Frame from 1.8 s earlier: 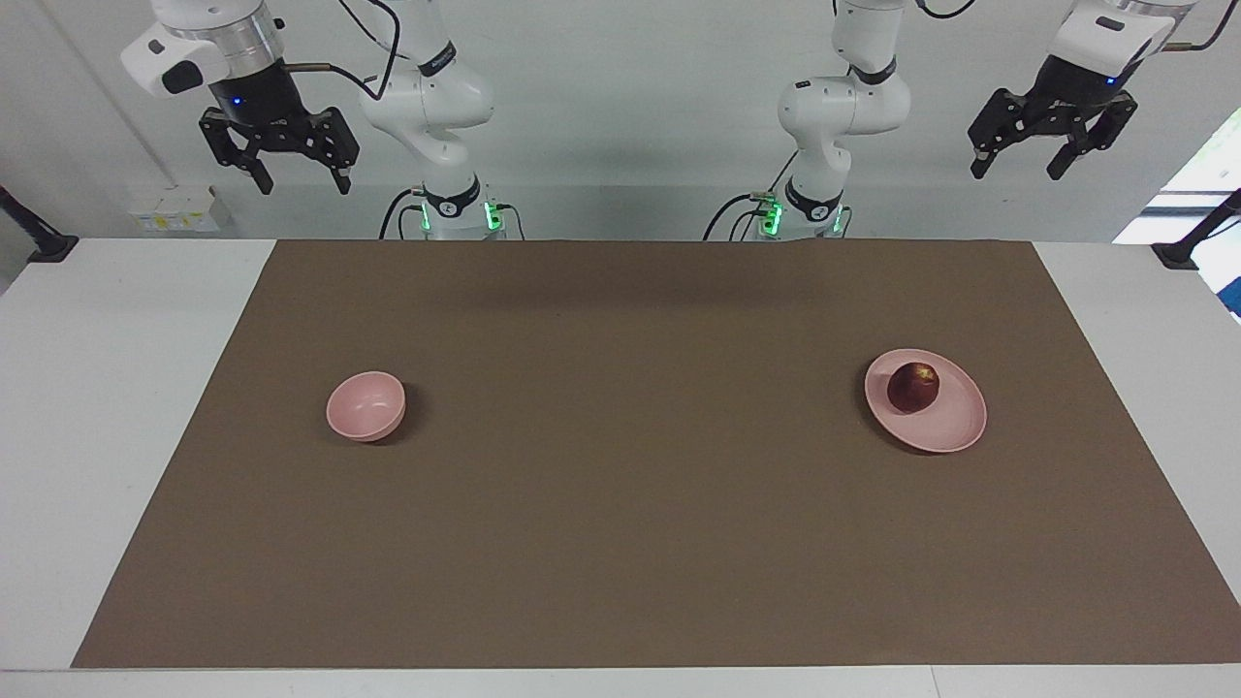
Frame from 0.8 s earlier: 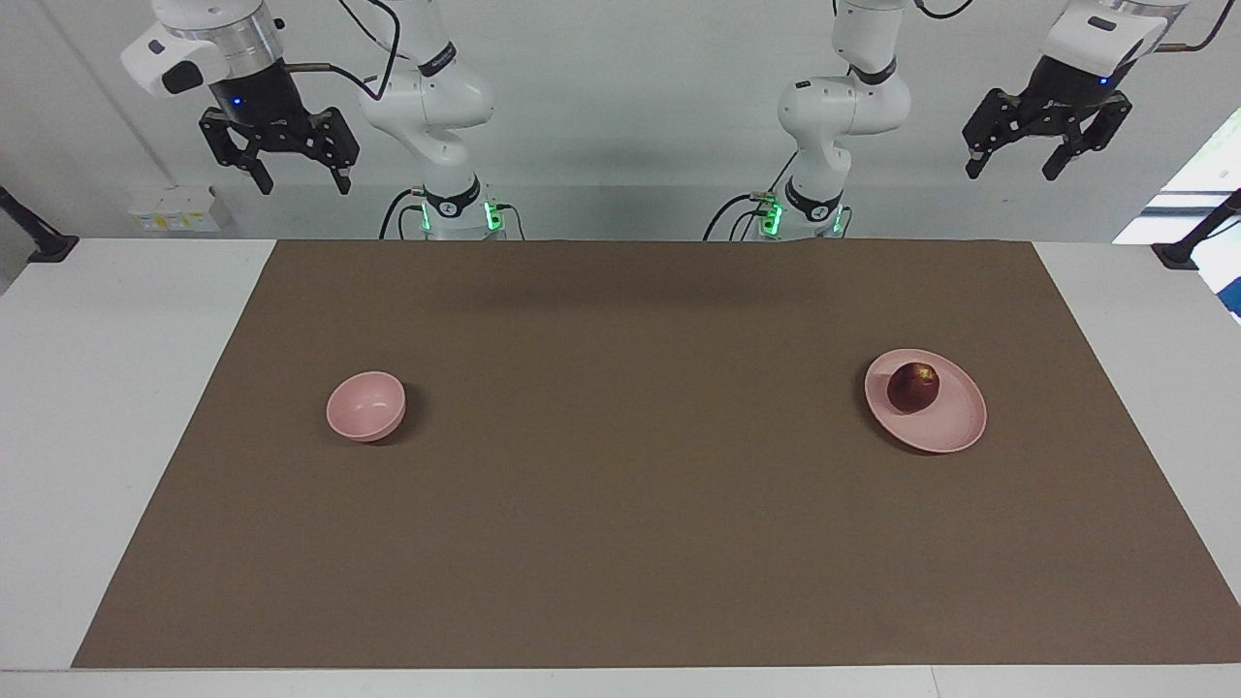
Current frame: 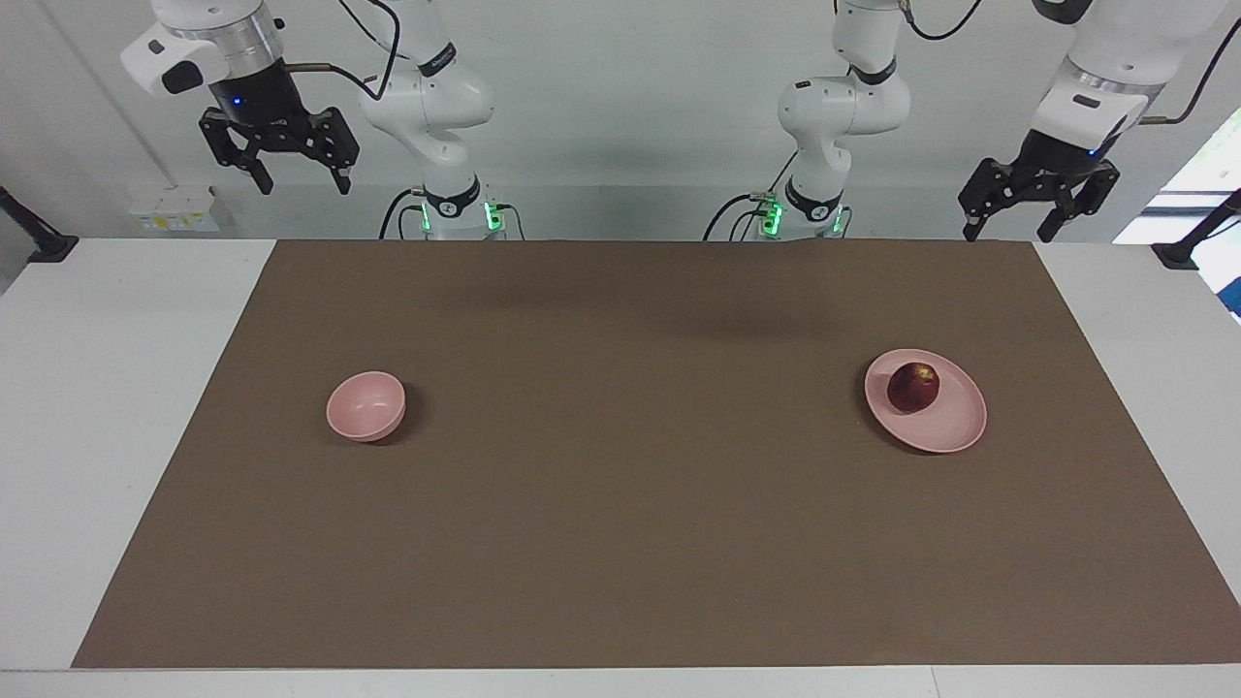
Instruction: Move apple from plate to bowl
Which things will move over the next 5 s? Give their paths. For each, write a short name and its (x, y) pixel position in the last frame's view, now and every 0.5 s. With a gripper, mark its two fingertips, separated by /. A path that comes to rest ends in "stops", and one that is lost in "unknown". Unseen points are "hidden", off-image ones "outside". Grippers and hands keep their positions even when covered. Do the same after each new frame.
dark red apple: (913, 386) (913, 386) (913, 386) (913, 386) (913, 386) (913, 389) (913, 392) (856, 379) (746, 355) (668, 340) (615, 314)
robot's left gripper: (972, 238)/(1042, 238) (950, 285)/(1014, 287) (942, 296)/(1006, 298) (917, 347)/(976, 349) (899, 390)/(953, 391) (896, 390)/(938, 391) (897, 393)/(937, 395) (845, 374)/(883, 380) (732, 350)/(765, 360) (654, 332)/(683, 346) (607, 306)/(633, 323)
robot's right gripper: (271, 188)/(343, 188) (271, 188)/(343, 188) (271, 188)/(343, 188) (271, 188)/(343, 188) (269, 188)/(341, 188) (269, 188)/(342, 188) (269, 188)/(341, 188) (279, 193)/(350, 190) (353, 203)/(411, 201) (422, 197)/(465, 205) (463, 224)/(492, 246)

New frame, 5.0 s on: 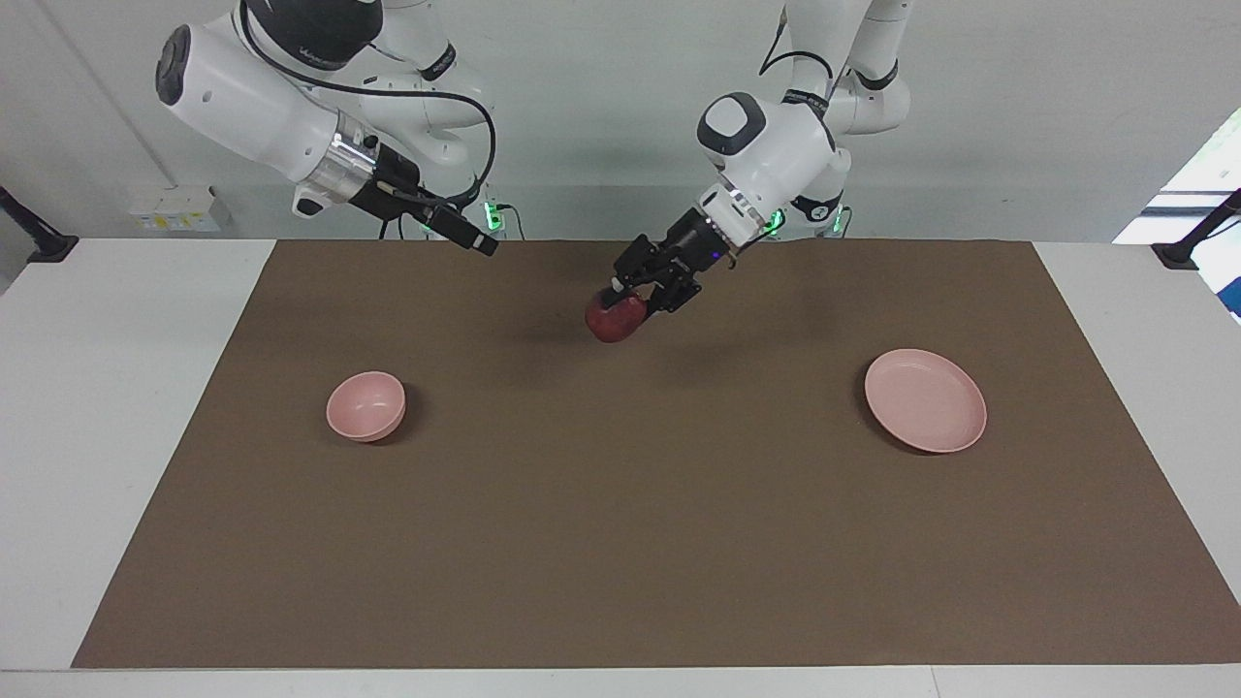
dark red apple: (615, 314) (582, 282) (563, 262) (562, 260) (562, 260) (562, 258) (562, 258) (562, 258) (562, 258) (546, 264) (484, 290)
robot's left gripper: (607, 306)/(633, 323) (562, 253)/(587, 279) (554, 246)/(579, 272) (551, 244)/(576, 270) (551, 243)/(576, 270) (550, 243)/(575, 269) (549, 243)/(575, 269) (549, 243)/(575, 269) (561, 242)/(593, 277) (589, 266)/(622, 298) (675, 315)/(715, 338)
robot's right gripper: (463, 224)/(492, 246) (492, 252)/(516, 282) (501, 246)/(523, 277) (522, 245)/(547, 277) (535, 245)/(562, 277) (538, 244)/(565, 275) (546, 247)/(570, 273) (546, 247)/(570, 273) (547, 248)/(571, 274) (538, 253)/(562, 276) (466, 285)/(502, 296)

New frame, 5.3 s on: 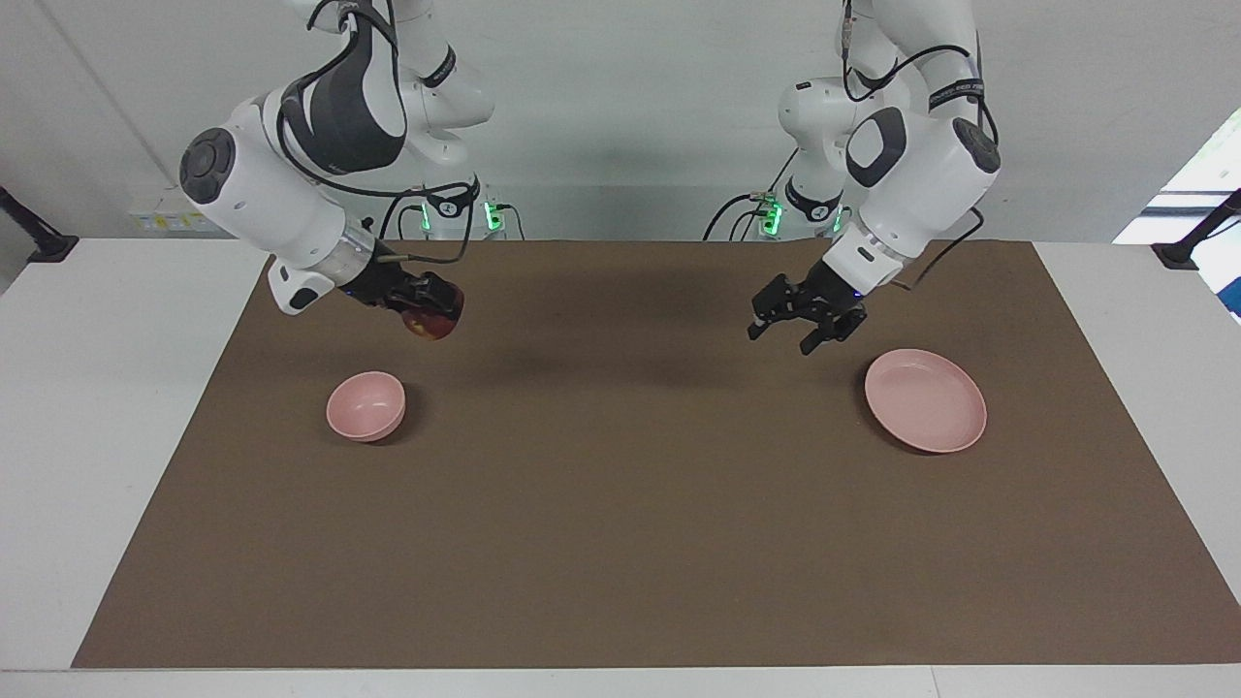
dark red apple: (432, 312) (382, 370) (358, 401) (362, 409) stops
robot's left gripper: (753, 337)/(802, 351) (891, 348)/(951, 351) (974, 255)/(1045, 258) (966, 212)/(1037, 216) (968, 191)/(1038, 194) stops
robot's right gripper: (410, 313)/(453, 314) (350, 376)/(398, 369) (336, 407)/(385, 396) (341, 411)/(389, 399) stops

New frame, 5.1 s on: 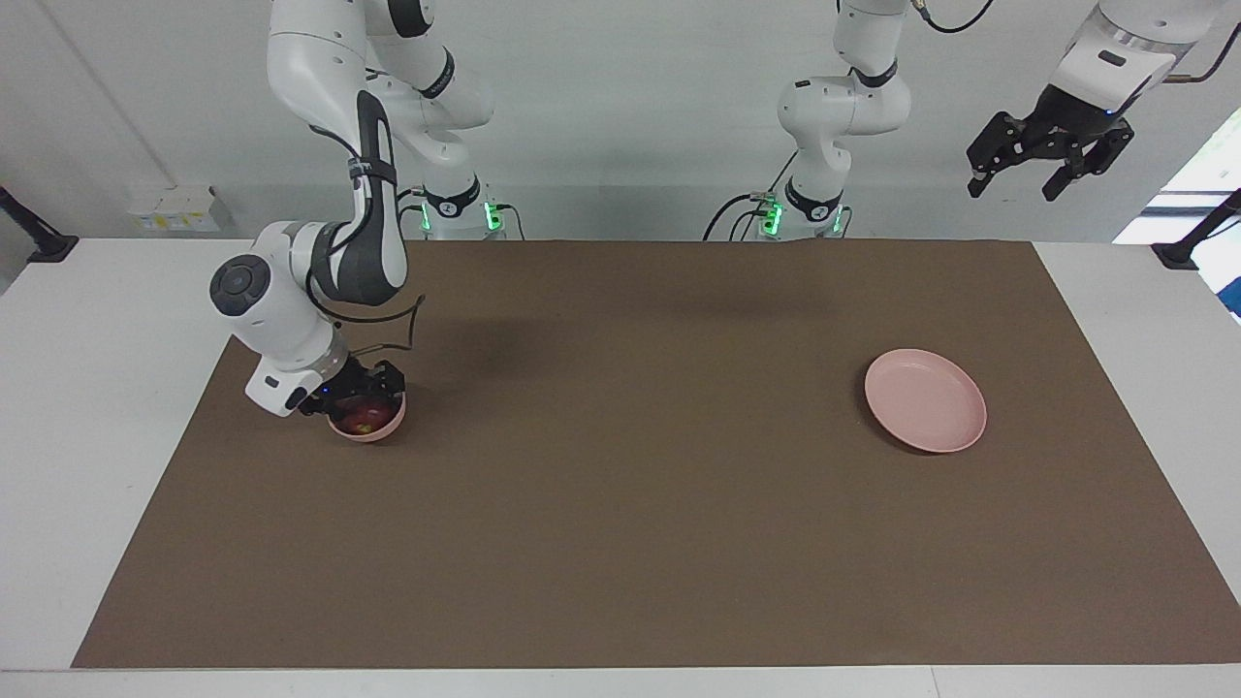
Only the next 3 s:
robot's right gripper: (340, 415)/(394, 402) (332, 415)/(389, 402) (323, 368)/(382, 363) (302, 289)/(363, 292) (267, 217)/(335, 221) (259, 198)/(328, 203) (256, 187)/(328, 191)

